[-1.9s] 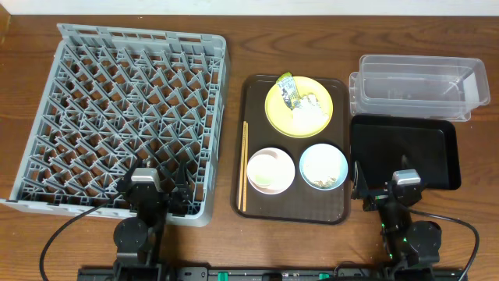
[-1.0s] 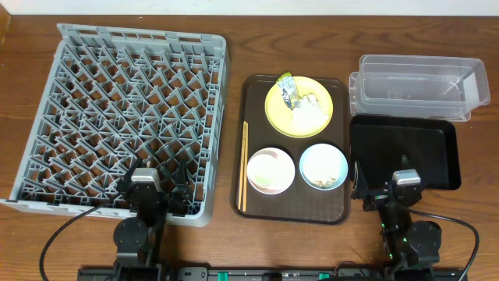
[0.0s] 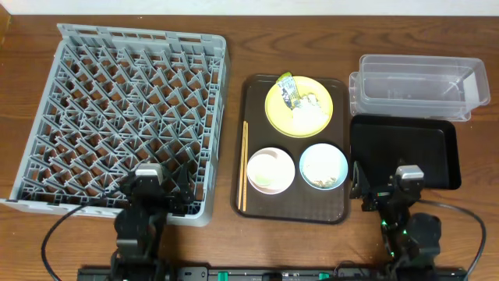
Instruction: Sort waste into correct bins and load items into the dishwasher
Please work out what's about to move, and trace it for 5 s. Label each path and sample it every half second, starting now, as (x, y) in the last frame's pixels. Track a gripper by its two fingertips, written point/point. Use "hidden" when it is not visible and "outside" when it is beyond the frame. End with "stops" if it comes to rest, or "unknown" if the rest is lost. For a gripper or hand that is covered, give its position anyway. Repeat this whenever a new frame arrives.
crumpled white napkin: (309, 112) (309, 112) (309, 112) (309, 112) hidden hidden hidden (391, 99) stops
yellow-green snack wrapper: (290, 93) (290, 93) (290, 93) (291, 93) (292, 94) (293, 95) (293, 95) (293, 95) (293, 95) (324, 52) hidden
left gripper: (140, 162)/(186, 163) (154, 168)/(186, 168) (167, 174)/(186, 174) stops
right gripper: (356, 162)/(402, 158) (344, 135)/(372, 141) (331, 109)/(342, 123) (307, 103)/(315, 117) (304, 108)/(310, 116) (355, 90)/(361, 96) (372, 75)/(377, 84) (324, 83)/(335, 91) (288, 104)/(301, 101) (320, 66)/(327, 66) (367, 78)/(372, 81)

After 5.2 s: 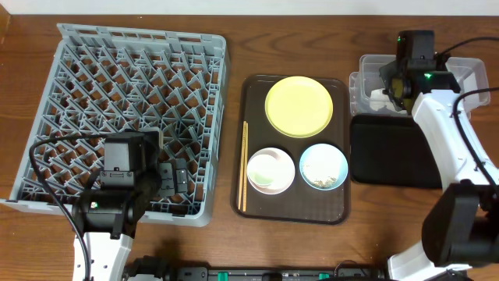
light blue bowl: (324, 166) (324, 166) (324, 166) (324, 166) (324, 166) hidden hidden (364, 139) (376, 146) (383, 142) (401, 141)
rice and food scraps: (322, 168) (322, 168) (322, 168) hidden hidden hidden hidden hidden (383, 157) (387, 159) (390, 161)
right gripper: (385, 82)/(391, 87) (372, 68)/(392, 91) (331, 130)/(342, 145) (305, 171)/(318, 183) (303, 175)/(313, 185) (305, 176)/(312, 184) (323, 164)/(328, 170) (350, 145)/(356, 151) (369, 136)/(374, 141) (385, 131)/(389, 136) (409, 131)/(413, 137)

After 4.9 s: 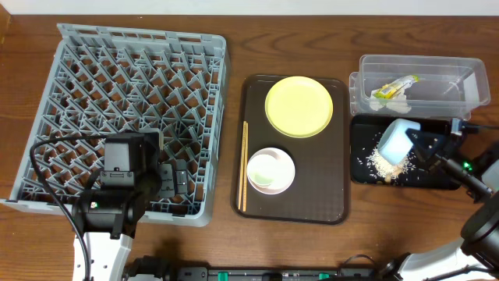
light blue bowl: (398, 141) (415, 141) (386, 140) (373, 123) (344, 117) (315, 111) (292, 106) stops
pale greenish-white cup: (266, 170) (266, 170) (266, 170) (266, 170) (266, 170) (266, 170) (266, 170) (268, 171) (270, 171) (271, 153) (273, 123)
left gripper: (170, 176)/(186, 176) (170, 176)/(186, 176) (170, 176)/(186, 176) (170, 176)/(186, 176) (170, 176)/(186, 176) (170, 176)/(186, 176) (170, 176)/(186, 176) (170, 176)/(186, 176) (170, 176)/(186, 176) (189, 159)/(199, 162) (222, 130)/(220, 138)
right gripper: (405, 131)/(409, 137) (424, 133)/(428, 138) (395, 128)/(400, 133) (377, 117)/(382, 123) (344, 119)/(349, 125) (311, 122)/(316, 127) (284, 127)/(289, 132) (283, 143)/(290, 148) (282, 159)/(290, 163) (284, 148)/(290, 152) (287, 118)/(290, 123)

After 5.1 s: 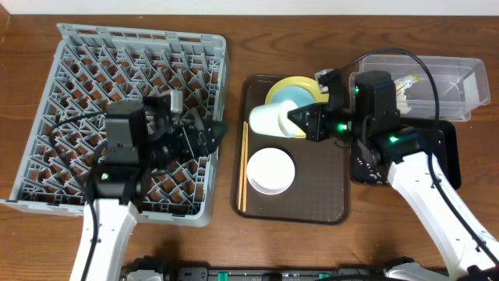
pale greenish-white cup: (273, 119) (263, 120) (261, 119) (263, 118) (263, 118) (261, 118) (260, 119) (263, 118) (256, 110) (207, 107) (160, 142)
left gripper: (226, 126)/(223, 135) (254, 117)/(251, 126) (271, 124)/(267, 128) (271, 126)/(268, 129) (271, 129)/(267, 131) (273, 127)/(269, 130) (274, 125)/(270, 127) (273, 123)/(269, 126) (264, 117)/(261, 121) (217, 108)/(214, 116) (169, 140)/(165, 151)
right gripper: (288, 114)/(290, 119) (275, 113)/(278, 118) (276, 112)/(278, 116) (277, 111)/(279, 116) (277, 112)/(279, 117) (276, 112)/(278, 118) (275, 113)/(278, 119) (275, 114)/(278, 120) (277, 115)/(280, 121) (289, 118)/(293, 123) (312, 135)/(317, 139)

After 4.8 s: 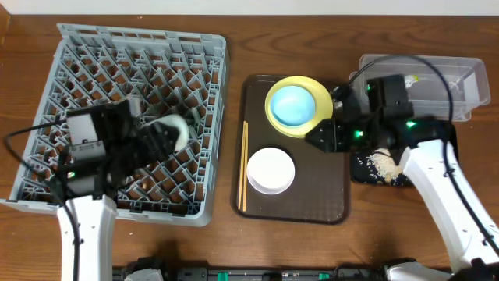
pale greenish-white cup: (169, 133) (143, 159) (143, 169) (142, 168) (142, 168) (142, 168) (141, 170) stops
left gripper: (178, 131)/(176, 142) (153, 158)/(142, 169) (154, 162)/(139, 173) (154, 162)/(139, 173) (155, 162)/(139, 173) (156, 162)/(138, 174) (157, 162)/(137, 175) (157, 162)/(136, 176) (212, 141)/(206, 159) (284, 157)/(275, 178) (291, 174)/(284, 186)
right gripper: (306, 137)/(310, 140) (324, 131)/(330, 137) (324, 131)/(330, 137) (324, 132)/(330, 137) (324, 132)/(330, 137) (324, 132)/(330, 137) (324, 132)/(330, 137) (324, 132)/(330, 137) (360, 136)/(371, 143) (387, 151)/(405, 155) (387, 151)/(405, 155)

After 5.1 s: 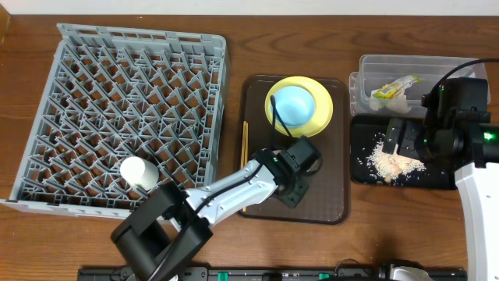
pale pink bowl: hidden (271, 171) hidden (180, 100) (160, 96) (157, 99) (152, 113) (144, 119) stops
left gripper: (292, 178)/(285, 188) (294, 177)/(288, 185) (242, 117)/(237, 125) (190, 92)/(186, 98) (164, 86)/(161, 91) (156, 89)/(153, 96) (134, 99)/(131, 113) (126, 101)/(123, 120) (184, 99)/(180, 115) (265, 102)/(255, 120) (317, 108)/(304, 126)

